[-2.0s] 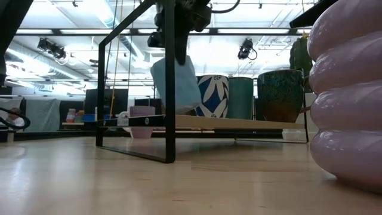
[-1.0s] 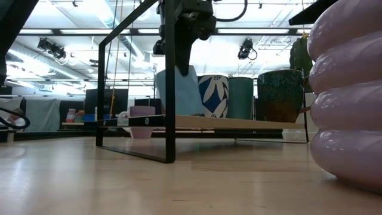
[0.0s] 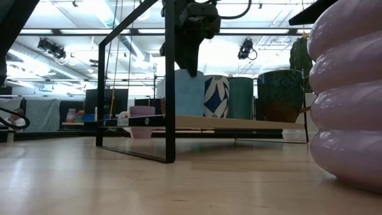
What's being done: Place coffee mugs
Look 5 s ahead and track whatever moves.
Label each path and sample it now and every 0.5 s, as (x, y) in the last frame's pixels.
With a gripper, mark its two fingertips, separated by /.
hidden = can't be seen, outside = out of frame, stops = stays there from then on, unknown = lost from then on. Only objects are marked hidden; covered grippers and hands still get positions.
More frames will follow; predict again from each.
robot's left gripper: (191, 79)/(193, 77) (190, 79)/(193, 78) (193, 74)/(198, 71) (193, 47)/(195, 45) (178, 38)/(179, 36) (160, 43)/(160, 42) (156, 40)/(156, 38) (156, 40)/(156, 38) (156, 40)/(156, 39) (155, 42)/(154, 41) (152, 48)/(152, 47)
robot's right gripper: (293, 17)/(291, 18) (293, 17)/(291, 18) (294, 17)/(291, 18) (294, 16)/(292, 18) (282, 0)/(278, 4) (304, 15)/(303, 23) outside outside outside (371, 63)/(371, 64) (278, 48)/(278, 49)

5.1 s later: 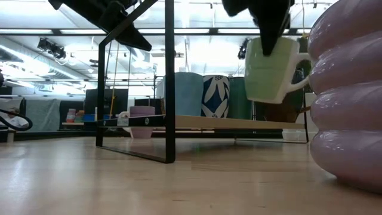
light green mug with white handle: (276, 70) (255, 88) (252, 92) (249, 93) (246, 93) (248, 93) (251, 93) stops
robot's left gripper: (151, 49)/(151, 48) (150, 51)/(150, 50) (149, 53)/(149, 51) (149, 53)/(149, 51) (148, 53)/(148, 52) (148, 54)/(148, 52) (148, 54)/(148, 52) (148, 63)/(149, 62) (144, 66)/(145, 65) (145, 62)/(144, 60) (143, 60)/(141, 58)
robot's right gripper: (269, 51)/(269, 52) (248, 72)/(248, 73) (244, 75)/(245, 76) (237, 73)/(240, 76) (242, 69)/(245, 72) (247, 70)/(250, 71) (259, 75)/(261, 76) (248, 59)/(250, 61) (295, 8)/(295, 16) outside outside

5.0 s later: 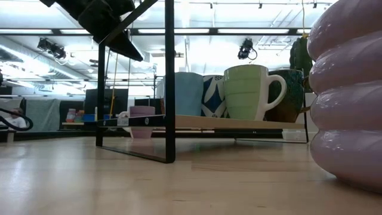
yellow faceted mug: hidden hidden hidden (313, 48) (277, 63) (240, 78) (227, 84) (222, 87) stops
robot's left gripper: (143, 60)/(141, 58) (142, 61)/(140, 59) (142, 61)/(140, 59) (142, 61)/(140, 59) (142, 61)/(140, 59) (139, 63)/(137, 60) (137, 65)/(134, 63) (137, 66)/(134, 63) (135, 68)/(132, 65) (132, 70)/(129, 68) (127, 74)/(123, 71)
robot's right gripper: outside outside outside (306, 19)/(308, 22) (257, 32)/(260, 34) (224, 60)/(226, 62) (215, 67)/(217, 68) (211, 67)/(216, 70) (208, 70)/(215, 73) (207, 48)/(215, 53) (224, 21)/(229, 28)

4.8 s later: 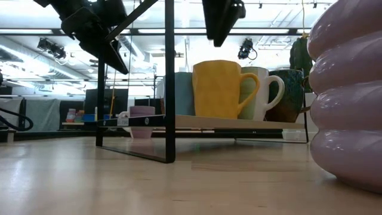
robot's right gripper: (212, 35)/(219, 42) (253, 30)/(257, 35) (255, 60)/(257, 64) (257, 72)/(259, 73) (252, 75)/(255, 77) (251, 77)/(256, 82) (235, 67)/(244, 73) (231, 69)/(240, 74) (232, 70)/(237, 73) (236, 72)/(241, 75) (234, 64)/(241, 69)

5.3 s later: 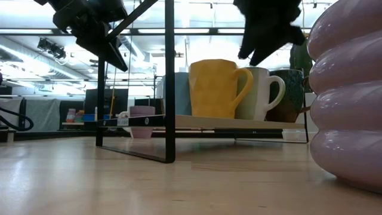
purple mug with white handle: (139, 122) (139, 122) (139, 122) (139, 122) (138, 120) (135, 106) (131, 86) (139, 73) (147, 69) (150, 74) (150, 78)
robot's left gripper: (127, 70)/(123, 67) (137, 75)/(135, 77) (145, 95)/(147, 95) (152, 107)/(155, 108) (144, 112)/(146, 113) (142, 91)/(142, 91) (118, 71)/(118, 71) (125, 56)/(125, 56) (134, 44)/(134, 44) (136, 56)/(135, 56) (135, 62)/(134, 62)
robot's right gripper: (243, 55)/(253, 62) (289, 48)/(295, 55) (285, 38)/(287, 44) (285, 40)/(286, 45) (285, 40)/(285, 45) (283, 37)/(284, 43) (281, 35)/(281, 41) (279, 33)/(279, 40) (278, 32)/(278, 39) (276, 29)/(276, 36) (276, 28)/(276, 36)

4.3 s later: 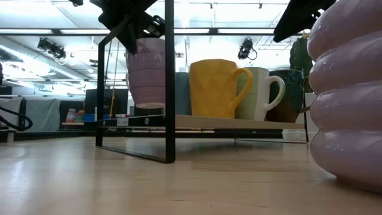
purple mug with white handle: (150, 73) (150, 76) (149, 80) (149, 83) (146, 83) stops
robot's left gripper: (136, 54)/(136, 53) (135, 62)/(134, 62) (137, 63)/(133, 61) (141, 63)/(130, 61) (146, 43)/(134, 39) (154, 42)/(148, 40) (146, 46)/(143, 45) (140, 29)/(139, 27) (130, 7)/(128, 3) (127, 14)/(126, 11) (128, 14)/(126, 11)
robot's right gripper: (276, 30)/(277, 37) (276, 28)/(276, 36) (276, 28)/(276, 36) (276, 28)/(276, 36) (277, 28)/(277, 36) (266, 44)/(267, 52) (279, 23)/(280, 34) outside/(307, 5) outside outside outside

